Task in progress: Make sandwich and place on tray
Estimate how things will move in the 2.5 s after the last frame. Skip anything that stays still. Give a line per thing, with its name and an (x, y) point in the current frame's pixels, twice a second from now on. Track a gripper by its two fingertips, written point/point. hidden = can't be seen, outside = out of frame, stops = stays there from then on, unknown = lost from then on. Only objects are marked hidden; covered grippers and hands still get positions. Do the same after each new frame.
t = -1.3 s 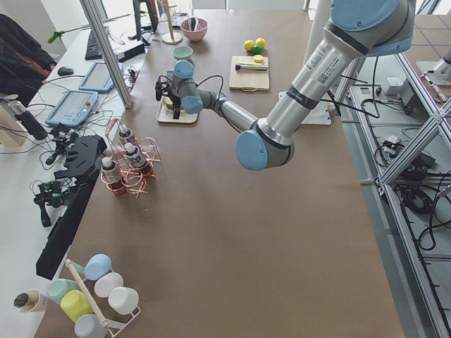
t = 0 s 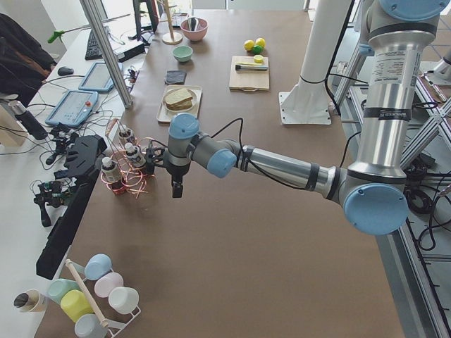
robot's left gripper: (175, 196)/(174, 176) (181, 228)/(182, 203) (182, 231)/(182, 206) (184, 235)/(184, 210) (183, 238)/(182, 213) (184, 240)/(182, 215)

